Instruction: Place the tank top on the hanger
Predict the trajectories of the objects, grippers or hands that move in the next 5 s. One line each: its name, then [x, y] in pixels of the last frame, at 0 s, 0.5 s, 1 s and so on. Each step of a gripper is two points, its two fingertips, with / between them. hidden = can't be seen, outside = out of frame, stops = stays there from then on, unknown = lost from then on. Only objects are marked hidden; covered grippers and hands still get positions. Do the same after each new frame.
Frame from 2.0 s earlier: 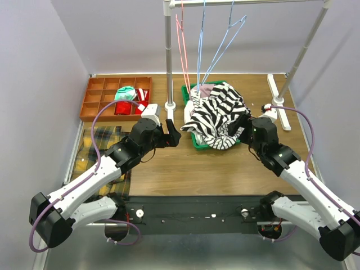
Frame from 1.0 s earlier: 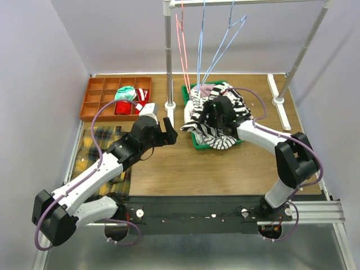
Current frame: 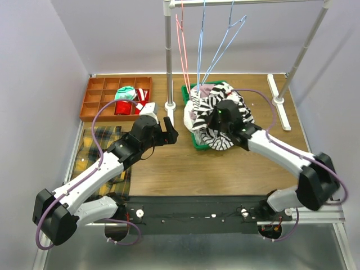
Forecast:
black and white striped tank top: [223, 111] [236, 111] [211, 139] [195, 164] [192, 171] [189, 178] stops
robot's left gripper: [159, 134]/[177, 133] [159, 132]/[176, 131] [157, 129]/[174, 127] [158, 129]/[175, 126] [170, 134]/[186, 133] [166, 133]/[181, 131] [162, 156]/[172, 154] [174, 159]/[182, 158] [183, 158]/[192, 159] [194, 158]/[194, 158] [197, 163]/[197, 163]
robot's right gripper: [206, 119]/[206, 119] [226, 103]/[226, 103] [216, 97]/[216, 97] [192, 154]/[206, 153] [237, 125]/[243, 127] [196, 145]/[196, 145] [194, 158]/[207, 158] [188, 152]/[202, 149] [196, 153]/[208, 150] [194, 151]/[207, 148] [195, 155]/[200, 154]

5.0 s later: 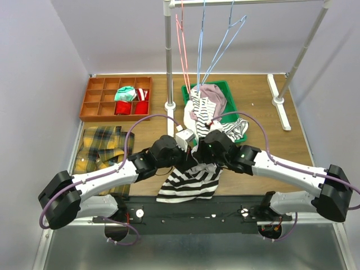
black and white striped tank top: [190, 179] [191, 178] [191, 178] [191, 178] [192, 178] [192, 178] [189, 171] [181, 142] [190, 114] [187, 147] [188, 150]
robot's left gripper: [197, 163]/[197, 163] [190, 156]/[199, 162] [173, 147]/[183, 148] [170, 150]/[180, 150] [185, 147]/[195, 149] [195, 146]/[204, 148] [194, 145]/[194, 145] [154, 96]/[154, 96] [149, 82]/[149, 82] [167, 134]/[167, 134] [158, 152]/[170, 151]
robot's right gripper: [195, 155]/[200, 154] [214, 164]/[214, 164] [195, 173]/[203, 171] [183, 185]/[192, 180] [215, 175]/[215, 175] [230, 177]/[230, 177] [227, 166]/[227, 166] [224, 106]/[224, 106] [249, 67]/[249, 67] [213, 156]/[214, 156] [206, 161]/[216, 160]

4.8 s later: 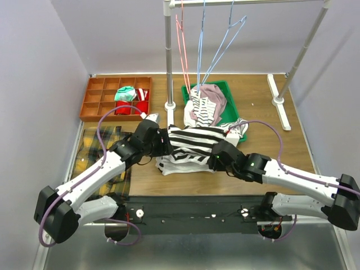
black and white striped tank top: [190, 149] [184, 152] stops
blue wire hanger: [226, 43] [226, 43] [226, 43] [226, 43] [225, 43] [225, 43] [226, 43] [231, 43] [229, 43] [230, 42] [234, 39]
robot's left gripper: [160, 150]/[173, 149] [153, 148]/[166, 146] [163, 75]/[177, 74] [181, 63]/[196, 65] [158, 75]/[173, 76] [156, 84]/[170, 85] [153, 87]/[167, 87] [148, 88]/[163, 88] [147, 89]/[162, 89] [147, 90]/[161, 90] [146, 93]/[161, 93]
robot's right gripper: [208, 161]/[217, 161] [204, 150]/[215, 149] [214, 123]/[229, 124] [229, 65]/[243, 71] [216, 40]/[230, 46] [223, 56]/[231, 59] [230, 48]/[237, 49] [232, 46]/[238, 47] [231, 48]/[235, 48] [229, 48]/[230, 48] [232, 41]/[232, 41]

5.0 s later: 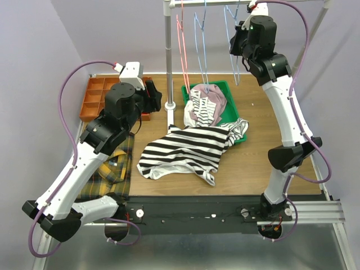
black and white striped tank top: [183, 153] [183, 153] [183, 153] [183, 153] [183, 153] [184, 153] [188, 152] stops
blue wire hanger: [234, 39] [241, 42] [244, 81] [239, 130] [229, 151] [217, 159] [206, 162] [197, 163] [191, 163] [181, 162] [172, 159]
robot's left gripper: [146, 93]/[161, 93] [151, 104]/[164, 104] [151, 124]/[164, 123] [141, 165]/[148, 162] [146, 174]/[152, 172] [151, 172]/[151, 172] [153, 160]/[153, 160] [153, 154]/[153, 154] [158, 149]/[158, 149] [161, 148]/[161, 148] [158, 143]/[162, 144]
robot's right gripper: [232, 41]/[232, 41] [240, 44]/[240, 44] [243, 76]/[243, 76] [236, 135]/[236, 135] [229, 153]/[229, 153] [220, 160]/[220, 160] [210, 165]/[210, 165] [202, 165]/[202, 165] [196, 163]/[196, 163] [187, 161]/[187, 161] [178, 158]/[178, 158]

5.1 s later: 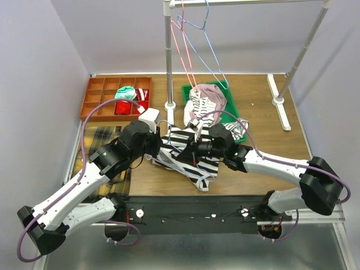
blue wire hanger: [170, 159] [168, 158] [167, 157] [167, 156] [167, 152] [171, 143] [173, 140] [173, 140] [173, 140] [171, 140] [167, 141]
robot's left gripper: [158, 140]/[162, 142] [161, 134]/[171, 138] [172, 133]/[173, 134] [169, 132]/[169, 132] [166, 128]/[166, 128] [169, 119]/[169, 119] [170, 117]/[170, 117] [170, 117]/[170, 117] [170, 117]/[170, 117] [170, 117]/[170, 117] [167, 117]/[167, 117]
robot's right gripper: [176, 158]/[176, 158] [174, 157]/[174, 157] [174, 158]/[174, 158] [177, 154]/[185, 149] [209, 147]/[216, 147] [206, 176]/[210, 175] [191, 197]/[196, 194] [183, 192]/[190, 188] [190, 186]/[198, 182] [195, 178]/[195, 178] [200, 168]/[200, 168]

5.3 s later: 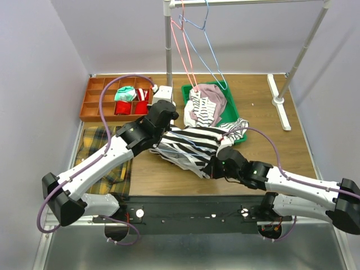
black and white striped tank top: [190, 148] [190, 147] [190, 147] [189, 147] [189, 146] [190, 143] [190, 136] [186, 131] [183, 138] [183, 147] [183, 147]
blue wire hanger: [163, 142] [157, 145] [156, 142] [156, 140] [159, 137] [163, 129] [171, 112] [176, 99] [177, 108] [185, 120] [186, 119]
robot's left gripper: [164, 117]/[164, 117] [157, 120]/[157, 120] [154, 119]/[154, 119] [154, 118]/[154, 118] [163, 115]/[163, 115] [176, 107]/[176, 107] [177, 87]/[177, 87] [175, 60]/[175, 60] [195, 91]/[195, 91] [194, 89]/[194, 89] [194, 87]/[194, 87]
robot's right gripper: [204, 169]/[204, 169] [209, 160]/[209, 160] [211, 154]/[211, 154] [210, 148]/[210, 148] [206, 137]/[206, 137] [208, 134]/[209, 134] [220, 113]/[229, 112] [230, 79]/[241, 75] [214, 106]/[223, 99] [196, 125]/[205, 117] [206, 113]/[216, 107]

